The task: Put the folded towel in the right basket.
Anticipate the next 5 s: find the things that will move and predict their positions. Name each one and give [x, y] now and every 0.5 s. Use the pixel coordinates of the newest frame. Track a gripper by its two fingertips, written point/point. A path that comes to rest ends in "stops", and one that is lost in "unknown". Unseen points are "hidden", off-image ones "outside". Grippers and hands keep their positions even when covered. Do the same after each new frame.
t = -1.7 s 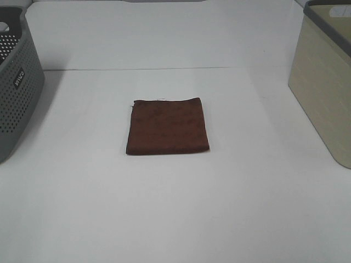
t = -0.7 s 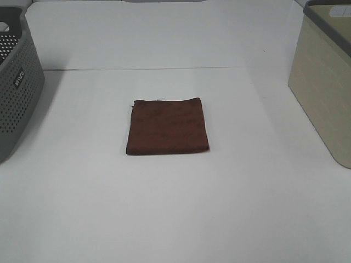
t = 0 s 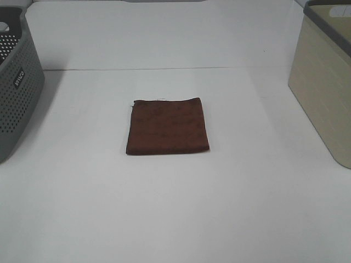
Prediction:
folded brown towel: [167, 127] [167, 127] [167, 127] [167, 127] [167, 127] [167, 127] [167, 127] [167, 127] [167, 127] [163, 128] [160, 125]
black robot gripper: outside outside outside outside outside outside [248, 62]/[290, 67] [209, 95]/[245, 104] [193, 119]/[222, 128] [184, 123]/[203, 129] [181, 121]/[185, 120]

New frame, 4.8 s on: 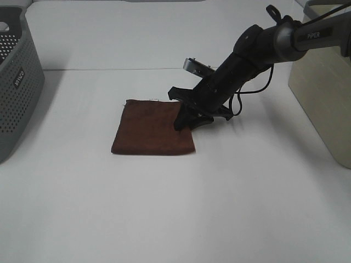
folded brown towel: [154, 128] [168, 121] [227, 82] [292, 37] [328, 15] [344, 21] hidden hidden hidden hidden hidden
black robot gripper: [177, 129]/[182, 129] [186, 109]/[190, 107] [234, 61]/[237, 59] [293, 18]/[296, 16] outside outside outside outside outside outside outside

